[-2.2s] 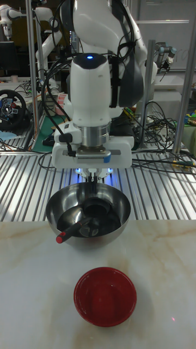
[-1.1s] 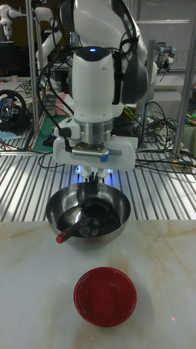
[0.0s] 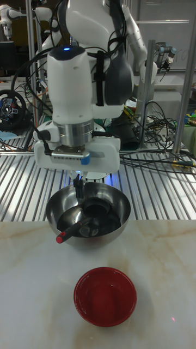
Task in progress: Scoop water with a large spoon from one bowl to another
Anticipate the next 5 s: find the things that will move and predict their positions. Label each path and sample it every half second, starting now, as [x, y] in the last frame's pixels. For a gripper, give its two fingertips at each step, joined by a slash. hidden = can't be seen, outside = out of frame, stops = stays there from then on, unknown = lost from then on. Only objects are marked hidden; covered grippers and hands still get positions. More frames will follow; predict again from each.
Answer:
robot gripper: [78, 197]/[82, 198] [78, 197]/[82, 198] [78, 198]/[82, 198] [78, 198]/[82, 199] [77, 200]/[81, 200] [77, 201]/[81, 202] [76, 203]/[82, 204] [74, 205]/[83, 207] [72, 207]/[85, 210] [70, 209]/[86, 213] [68, 211]/[88, 216]

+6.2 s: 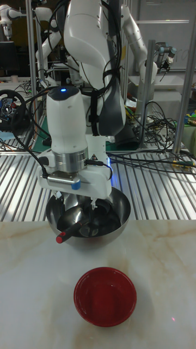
robot gripper: [63, 215]/[91, 223] [61, 220]/[90, 229] [61, 224]/[89, 233] [61, 226]/[89, 235] [61, 227]/[89, 236] [60, 228]/[88, 237] [60, 229]/[88, 238] [61, 229]/[86, 238] [63, 230]/[82, 237] [66, 231]/[78, 236] [67, 231]/[76, 235]

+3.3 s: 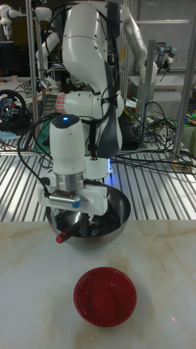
black ladle with red-tipped handle: [85, 220] [85, 220] [85, 220] [85, 220] [85, 220] [85, 219] [84, 215] [83, 210] [83, 210] [82, 209] [81, 208]
robot gripper: [60, 229]/[88, 238] [62, 230]/[84, 237] [65, 230]/[80, 236] [67, 231]/[76, 235] [67, 231]/[76, 235] [67, 230]/[76, 234] [67, 225]/[75, 229] [66, 219]/[75, 222] [65, 217]/[74, 221] [64, 215]/[74, 219] [63, 212]/[73, 217]

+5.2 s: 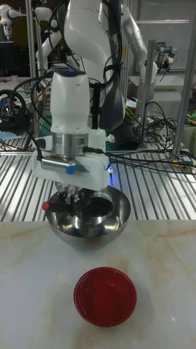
black ladle with red-tipped handle: [81, 207] [78, 207] [75, 207] [73, 207] [73, 207] [72, 207] [72, 207] [71, 206] [70, 206] stops
robot gripper: [62, 211]/[72, 216] [59, 211]/[69, 215] [56, 210]/[65, 215] [52, 210]/[61, 215] [52, 210]/[61, 215] [52, 209]/[60, 215] [51, 209]/[60, 215] stops

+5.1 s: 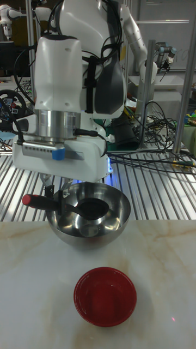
black ladle with red-tipped handle: [69, 207] [69, 207] [70, 213] [71, 220] [73, 230] [77, 245] [79, 256] [80, 265] [80, 275] [82, 282] [84, 286]
robot gripper: [50, 209]/[60, 215] [50, 210]/[60, 215] [50, 216]/[61, 223] [51, 223]/[62, 230] [53, 233]/[64, 242] [56, 250]/[67, 259] [58, 263]/[70, 272] [58, 273]/[70, 283] [58, 283]/[70, 294] [60, 290]/[72, 301] [62, 294]/[73, 305]

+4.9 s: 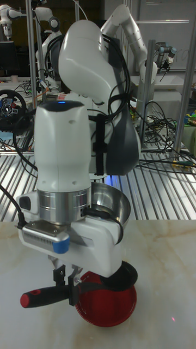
black ladle with red-tipped handle: [83, 286] [87, 287] [87, 290] [86, 292] [84, 295] [83, 295] [82, 295] stops
robot gripper: [61, 293]/[73, 305] [64, 297]/[76, 308] [64, 300]/[77, 311] [63, 303]/[76, 314] [62, 306]/[75, 317] [62, 308]/[74, 318] [61, 309]/[74, 318] [62, 309]/[75, 318] stops

